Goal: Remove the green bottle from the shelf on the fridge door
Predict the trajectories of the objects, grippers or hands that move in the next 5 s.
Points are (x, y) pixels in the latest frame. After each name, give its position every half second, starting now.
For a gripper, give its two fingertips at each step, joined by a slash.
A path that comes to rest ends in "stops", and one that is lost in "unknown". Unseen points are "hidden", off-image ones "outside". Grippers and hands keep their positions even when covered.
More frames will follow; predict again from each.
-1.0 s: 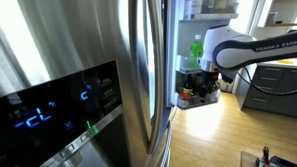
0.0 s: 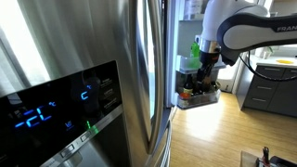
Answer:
gripper: (207, 76)/(200, 86) (220, 53)/(210, 65) (213, 40)/(201, 51) (209, 41)/(195, 48) (208, 42)/(194, 48) (208, 43)/(195, 49) (206, 43)/(193, 47) (204, 45)/(191, 49) (202, 47)/(191, 50) (202, 46)/(192, 49) (200, 41)/(191, 46)

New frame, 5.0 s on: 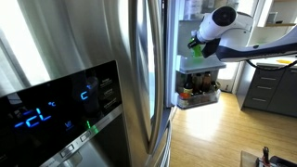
green bottle with white cap: (196, 49) (195, 46) (194, 43) (199, 44) (208, 45) (207, 42) (194, 36) (195, 35) (197, 36) (198, 37) (200, 39)
gripper: (200, 41)/(191, 46) (196, 38)/(190, 46) (193, 35)/(190, 45) (195, 34)/(194, 46) (204, 36)/(202, 48) (207, 32)/(201, 42) (198, 25)/(188, 33) (200, 22)/(188, 28) (206, 25)/(193, 32) stops

